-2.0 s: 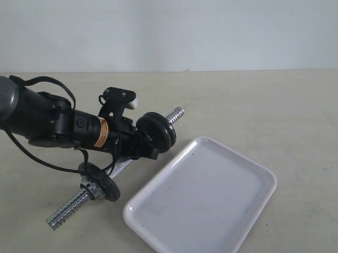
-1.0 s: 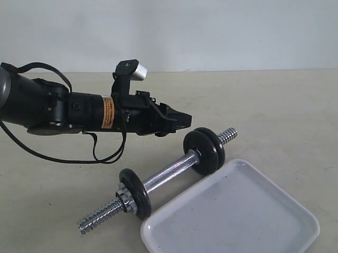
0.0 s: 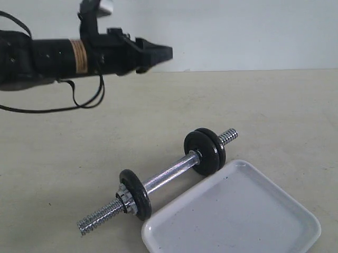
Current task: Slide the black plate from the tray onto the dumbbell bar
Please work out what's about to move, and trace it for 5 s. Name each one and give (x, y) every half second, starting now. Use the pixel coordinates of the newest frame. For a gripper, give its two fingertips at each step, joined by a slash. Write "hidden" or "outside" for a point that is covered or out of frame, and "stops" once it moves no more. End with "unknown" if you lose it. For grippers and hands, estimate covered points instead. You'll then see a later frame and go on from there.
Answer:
robot's left gripper: (161, 51)/(173, 52) outside outside stops

